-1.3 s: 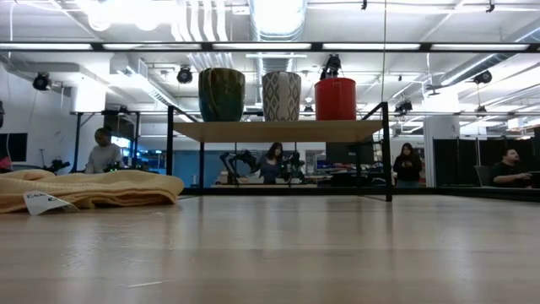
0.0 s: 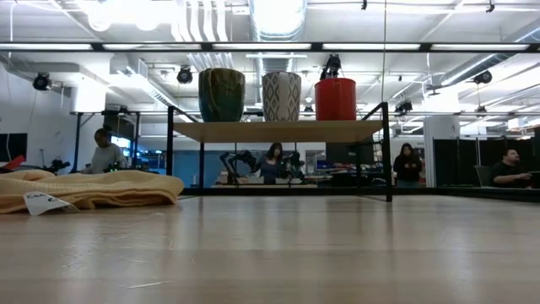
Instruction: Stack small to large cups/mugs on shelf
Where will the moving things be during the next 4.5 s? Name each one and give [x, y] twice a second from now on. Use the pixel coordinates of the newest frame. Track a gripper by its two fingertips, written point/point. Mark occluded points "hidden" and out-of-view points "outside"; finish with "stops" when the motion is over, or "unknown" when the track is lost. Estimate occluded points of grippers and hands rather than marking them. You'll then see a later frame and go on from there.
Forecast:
robot's left gripper: outside outside outside [125, 31]/[120, 25] [128, 68]/[123, 65] [129, 77]/[125, 75] [130, 83]/[125, 81] stops
robot's right gripper: outside outside outside/[411, 13] [412, 40]/[411, 49] [411, 67]/[410, 71] [429, 80]/[421, 97] stops

